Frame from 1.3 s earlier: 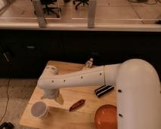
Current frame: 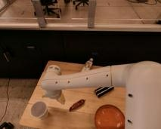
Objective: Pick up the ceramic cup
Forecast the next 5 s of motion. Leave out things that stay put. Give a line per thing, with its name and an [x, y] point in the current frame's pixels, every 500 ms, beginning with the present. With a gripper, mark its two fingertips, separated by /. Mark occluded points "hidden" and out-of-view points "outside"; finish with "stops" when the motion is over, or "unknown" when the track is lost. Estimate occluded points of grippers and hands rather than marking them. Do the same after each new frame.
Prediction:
robot's right gripper: [62, 105]/[43, 99] [61, 105]/[42, 100] [60, 107]/[40, 103] [58, 109]/[37, 106] [57, 111]/[37, 108] [57, 111]/[37, 109] [54, 112]/[38, 111] [48, 112]/[43, 112] [46, 112]/[45, 112] [45, 112]/[43, 112] [44, 112]/[42, 112]

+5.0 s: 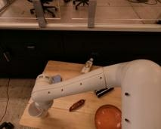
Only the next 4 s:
white ceramic cup: [37, 110] [37, 109] [37, 108] [37, 108] [38, 107] [38, 106] [40, 104] [41, 103] [42, 101]
robot's right gripper: [44, 112]/[42, 112] [44, 111]/[43, 111] [45, 110]/[44, 110] [45, 110]/[43, 110] [45, 110]/[44, 110] [46, 109]/[45, 109] [48, 108]/[47, 108] [48, 108]/[47, 107] [49, 107]/[48, 106]

